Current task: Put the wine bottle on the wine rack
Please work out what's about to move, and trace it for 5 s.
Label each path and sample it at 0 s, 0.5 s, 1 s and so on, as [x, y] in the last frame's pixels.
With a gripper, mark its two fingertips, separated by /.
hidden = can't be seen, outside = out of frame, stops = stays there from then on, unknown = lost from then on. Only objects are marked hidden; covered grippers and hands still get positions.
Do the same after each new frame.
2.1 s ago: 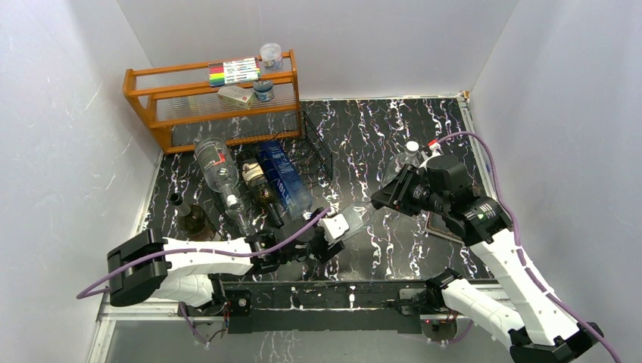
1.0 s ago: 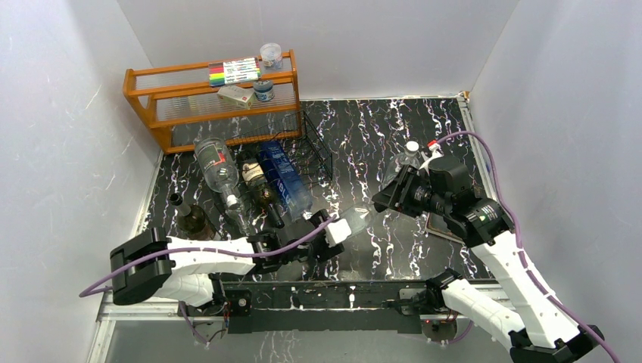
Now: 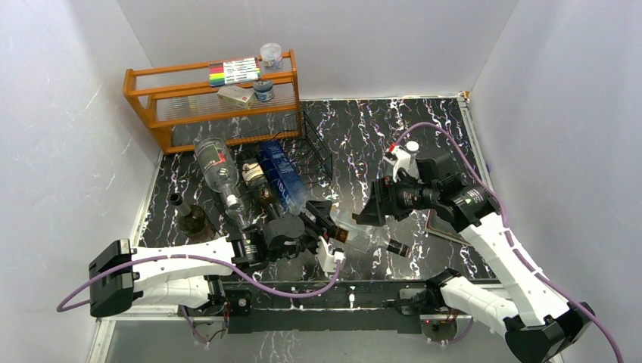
square clear bottle with black cap: [360, 234] [356, 217] [356, 215] [356, 214] [358, 214] [360, 206] [357, 199] [343, 194] [330, 192] [322, 185] [313, 174]
robot's left gripper: [330, 203]/[326, 221] [327, 191]/[325, 210] [326, 192]/[324, 210] [327, 189]/[325, 208] [327, 186]/[326, 209] [317, 170]/[325, 201] [287, 134]/[317, 165] [265, 140]/[297, 169] [259, 144]/[291, 170] [261, 143]/[294, 169] [262, 136]/[295, 163]
robot's right gripper: [357, 219]/[376, 212] [358, 233]/[375, 225] [356, 231]/[372, 225] [356, 229]/[371, 221] [357, 226]/[374, 219] [363, 218]/[382, 213] [365, 218]/[385, 214] [345, 210]/[365, 207] [335, 206]/[355, 205] [324, 202]/[343, 199] [311, 186]/[330, 183]

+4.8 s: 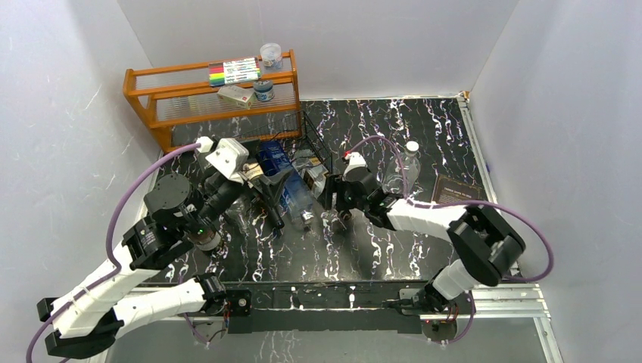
square clear bottle with black cap: [316, 178] [308, 167] [303, 159] [306, 161] stops
dark wine bottle with brown label: [198, 225] [198, 225] [198, 225] [198, 225] [198, 225] [198, 225] [198, 225] [196, 229] [209, 238] [248, 245] [295, 239]
robot's left gripper: [261, 140]/[294, 166] [263, 135]/[297, 162] [262, 136]/[295, 163] [255, 136]/[288, 164] [230, 97]/[272, 129] [207, 90]/[253, 120] [186, 95]/[232, 121] [173, 104]/[218, 128] [172, 105]/[218, 129] [184, 121]/[228, 140] [252, 135]/[289, 153]
robot's right gripper: [320, 197]/[339, 195] [306, 184]/[324, 180] [306, 179]/[325, 175] [306, 166]/[330, 163] [299, 170]/[323, 161] [207, 209]/[227, 188] [181, 215]/[200, 193] [167, 206]/[177, 194] [182, 206]/[188, 199] [236, 217]/[242, 208] [298, 200]/[306, 192]

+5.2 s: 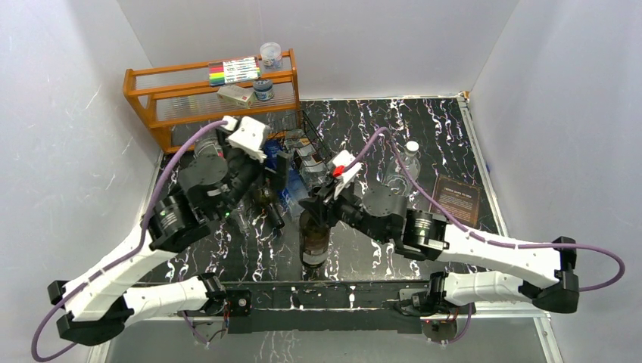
dark wine bottle with brown label: [314, 236] [336, 218] [333, 216] [325, 216] [322, 213] [321, 205] [319, 199] [314, 203] [313, 199] [315, 190] [326, 162]
robot's left gripper: [255, 136]/[292, 153] [284, 161]/[310, 174] [315, 194]/[325, 212] [330, 214]/[334, 234] [332, 209]/[335, 231] [323, 184]/[325, 213] [322, 184]/[318, 210] [319, 185]/[314, 210] [316, 188]/[310, 212] [307, 169]/[312, 203] [267, 130]/[297, 163]
robot's right gripper: [300, 199]/[308, 191] [333, 176]/[343, 172] [335, 171]/[346, 169] [327, 173]/[337, 171] [334, 174]/[343, 172] [364, 179]/[387, 171] [332, 211]/[357, 199] [326, 237]/[346, 223] [330, 239]/[339, 232] [340, 224]/[350, 217] [330, 204]/[340, 198]

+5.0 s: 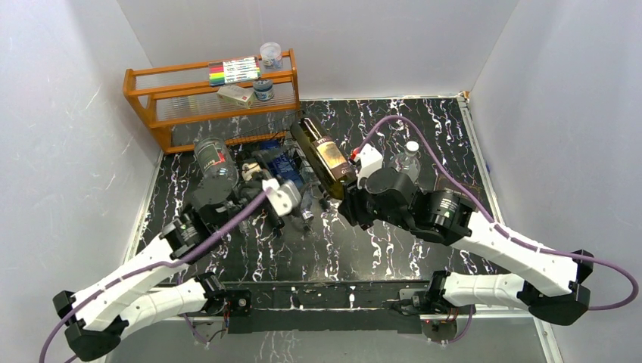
dark wine bottle with brown label: [327, 162] [294, 162] [272, 161] [255, 157] [251, 165] stops
round clear bottle with white cap: [401, 174] [401, 174] [401, 174] [401, 174] [401, 174] [401, 174] [401, 174] [401, 174] [401, 175] [396, 176] [385, 189]
robot's left gripper: [289, 147]/[308, 182] [230, 132]/[267, 156] [217, 136]/[254, 161] [213, 142]/[250, 168] [215, 144]/[252, 171] [213, 143]/[250, 168] [217, 143]/[253, 169] [274, 169]/[302, 193] [298, 176]/[324, 196] [300, 182]/[325, 201] [315, 190]/[337, 209]
robot's right gripper: [339, 208]/[349, 202] [309, 205]/[319, 200] [274, 207]/[284, 204] [258, 197]/[267, 196] [253, 200]/[265, 199] [246, 196]/[270, 193] [271, 168]/[297, 165] [360, 143]/[392, 148] [403, 149]/[431, 155] [404, 152]/[417, 154] [394, 164]/[406, 166]

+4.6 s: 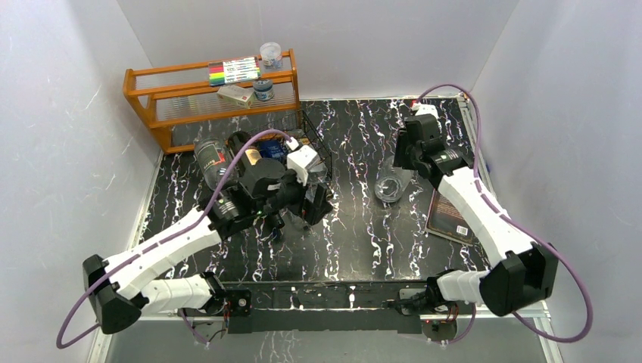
round clear bottle with white cap: [395, 176] [381, 193] [367, 210] [353, 227] [354, 227] [356, 224] [359, 216] stops
robot's left gripper: [309, 187]/[332, 207] [335, 193]/[354, 213] [336, 214]/[350, 237] [344, 213]/[355, 237] [348, 214]/[356, 238] [350, 214]/[353, 242] [356, 201]/[357, 230] stops
robot's right gripper: [398, 158]/[410, 159] [389, 184]/[401, 186] [379, 201]/[389, 202] [369, 204]/[378, 204] [369, 203]/[377, 203] [374, 214]/[383, 214] [377, 234]/[385, 235] [377, 228]/[396, 231] [371, 219]/[391, 222] [366, 236]/[382, 237] [365, 236]/[375, 236]

